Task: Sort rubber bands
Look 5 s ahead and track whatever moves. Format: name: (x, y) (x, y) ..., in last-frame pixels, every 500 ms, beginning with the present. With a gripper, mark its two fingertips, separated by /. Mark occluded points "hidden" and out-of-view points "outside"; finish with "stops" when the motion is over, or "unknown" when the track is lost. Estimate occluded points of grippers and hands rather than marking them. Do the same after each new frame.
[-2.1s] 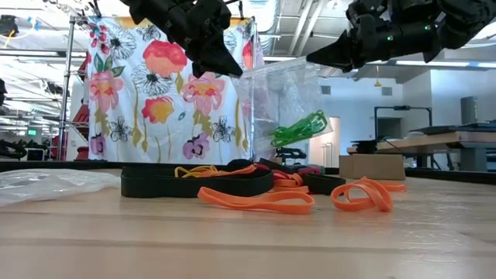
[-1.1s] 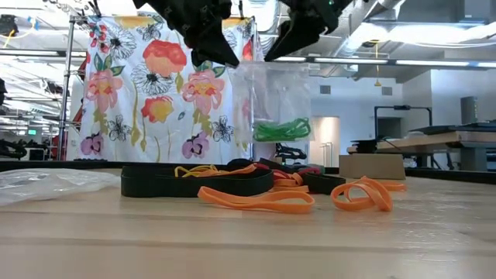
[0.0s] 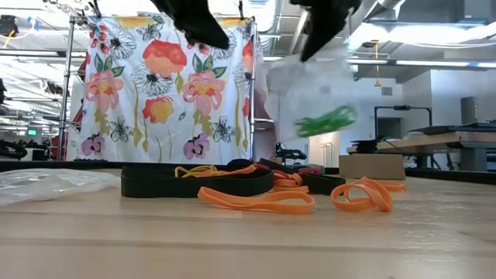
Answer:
clear bag with green rubber bands: (310, 95) (442, 109) (462, 114) (454, 116) (446, 117) (446, 115) (449, 115) (454, 128) (456, 137) (454, 140) (451, 121)
robot's left gripper: (228, 48)/(227, 42) (208, 58)/(206, 51) (219, 45)/(216, 38) (220, 45)/(218, 38) (220, 45)/(218, 38) (220, 46)/(218, 40) (221, 44)/(219, 37) (221, 46)/(219, 39) (224, 39)/(222, 31) stops
robot's right gripper: (304, 60)/(304, 60) (448, 32)/(448, 32) (465, 134)/(465, 134) (419, 113)/(419, 113) (411, 87)/(411, 87) (403, 75)/(403, 75) (452, 57)/(452, 57) (479, 63)/(479, 63) (440, 107)/(440, 107) (438, 108)/(438, 108) (431, 96)/(431, 96)

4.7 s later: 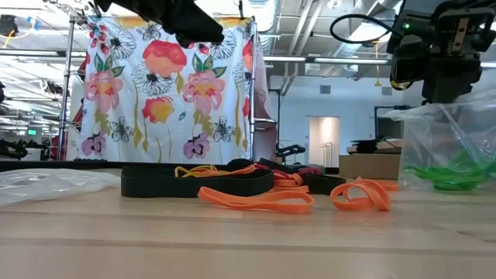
clear bag with green rubber bands: (453, 142) (449, 107) (469, 109) (454, 137) (445, 157) (447, 165) (449, 174) (449, 179) stops
empty clear zip bag: (68, 178) (68, 178) (68, 178) (68, 178) (68, 178) (68, 178) (68, 178) (68, 178) (72, 175) (111, 135) (160, 91)
wide black rubber band: (184, 171) (184, 171) (184, 171) (184, 171) (184, 171) (184, 171) (184, 171) (184, 171) (184, 170) (190, 134) (205, 105)
thin yellow rubber band: (197, 172) (197, 172) (197, 172) (197, 172) (197, 172) (197, 172) (197, 172) (197, 172) (197, 172) (200, 168) (204, 163)
robot's left gripper: (224, 40)/(222, 32) (223, 40)/(222, 33) (223, 40)/(222, 33) (223, 41)/(222, 33) (223, 40)/(222, 33) (185, 70)/(180, 61) (94, 140)/(88, 137) (85, 162)/(78, 160) (70, 189)/(62, 191) (115, 116)/(115, 116) (157, 28)/(157, 28)
robot's right gripper: (438, 108)/(438, 108) (435, 58)/(435, 58) (460, 58)/(460, 58) (425, 121)/(425, 122) (420, 130)/(421, 135) (374, 82)/(374, 93) (312, 68)/(305, 79) (285, 108)/(280, 117) (286, 102)/(281, 111) (280, 92)/(276, 103) (256, 31)/(256, 47)

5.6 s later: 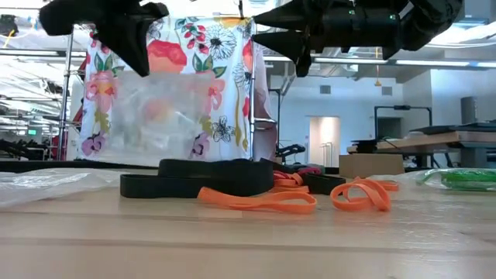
empty clear zip bag: (157, 119) (197, 102) (228, 114) (245, 108) (260, 103) (267, 100) (270, 100) (263, 104) (261, 104) (260, 106) (256, 108)
robot's left gripper: (146, 74)/(146, 74) (184, 57)/(184, 57) (218, 63)/(218, 63) (231, 66)/(231, 66) (241, 61)/(241, 61) (247, 56)/(247, 56) (247, 57)/(247, 57) (248, 55)/(248, 55) (248, 54)/(248, 54) (235, 58)/(235, 58) (224, 60)/(224, 60)
robot's right gripper: (256, 22)/(255, 39) (251, 37)/(256, 51) (255, 54)/(263, 65) (252, 47)/(257, 59) (251, 47)/(257, 60) (253, 51)/(258, 64) (251, 49)/(256, 62) (254, 59)/(259, 70) (253, 55)/(253, 56) (263, 76)/(263, 76) (264, 76)/(264, 76)

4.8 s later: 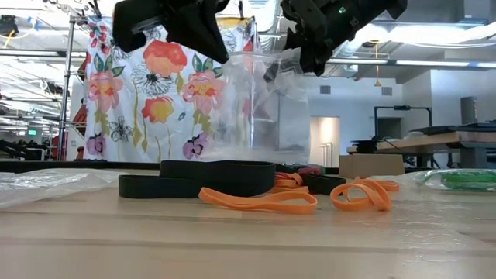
empty clear zip bag: (259, 109) (251, 107) (250, 109) (247, 110) (235, 111) (236, 111) (247, 103) (266, 104) (267, 109) (250, 107) (247, 105)
robot's left gripper: (224, 60)/(224, 60) (228, 60)/(228, 60) (226, 62)/(226, 62) (228, 59)/(228, 59) (226, 60)/(226, 60) (214, 54)/(214, 54) (197, 64)/(197, 64) (229, 44)/(228, 45) (215, 15)/(220, 14) (216, 54)/(220, 45) (239, 62)/(244, 54)
robot's right gripper: (266, 79)/(266, 79) (255, 62)/(257, 65) (229, 63)/(232, 76) (229, 83)/(232, 89) (219, 86)/(219, 93) (225, 92)/(225, 93) (240, 76)/(240, 76) (250, 56)/(250, 56) (267, 69)/(267, 69) (250, 55)/(250, 55) (246, 54)/(246, 54)

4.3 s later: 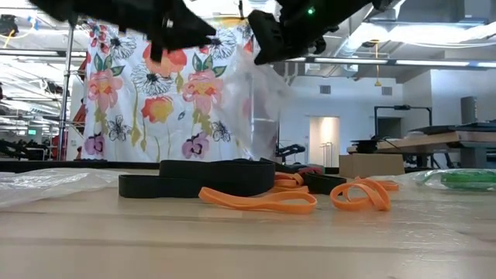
empty clear zip bag: (252, 107) (248, 106) (245, 105) (257, 103) (257, 104) (250, 111) (251, 113) (253, 114) (253, 115) (252, 111) (318, 114)
robot's left gripper: (212, 42)/(216, 34) (239, 54)/(243, 45) (238, 56)/(242, 49) (240, 60)/(240, 60) (253, 62)/(253, 62) (252, 63)/(252, 63) (248, 74)/(248, 74) (243, 80)/(244, 80) (239, 80)/(239, 80) (248, 64)/(249, 62) (249, 56)/(250, 51)
robot's right gripper: (256, 63)/(256, 63) (246, 54)/(246, 54) (245, 54)/(245, 54) (244, 52)/(245, 52) (242, 55)/(253, 51) (251, 75)/(257, 71) (246, 65)/(251, 60) (245, 68)/(247, 65) (252, 73)/(252, 73) (260, 69)/(260, 69) (286, 74)/(286, 74)

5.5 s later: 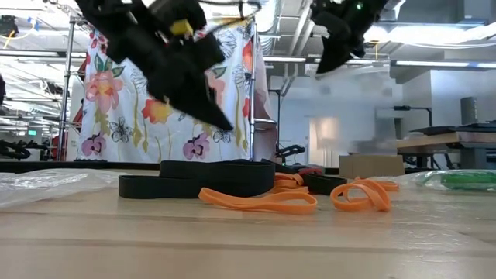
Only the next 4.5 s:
empty clear zip bag: (354, 113) (355, 122) (354, 124) (353, 123) (345, 124) (323, 125) (300, 126) (296, 120) (295, 124) (292, 122)
thin red rubber band: hidden hidden hidden hidden hidden hidden (270, 57) (265, 68) (259, 87) (240, 99)
robot's left gripper: (231, 133)/(228, 132) (230, 157)/(228, 159) (248, 152)/(248, 156) (265, 175)/(264, 179) (256, 180)/(256, 180) (270, 63)/(270, 63) (280, 46)/(280, 46) (277, 61)/(277, 61) (272, 84)/(272, 84) (250, 90)/(250, 90)
robot's right gripper: (317, 78)/(317, 78) (314, 87)/(314, 87) (314, 89)/(314, 89) (314, 89)/(314, 89) (314, 89)/(314, 89) (294, 78)/(294, 78) (267, 94)/(267, 94) (262, 75)/(262, 75) (260, 75)/(260, 75) (264, 80)/(264, 80)

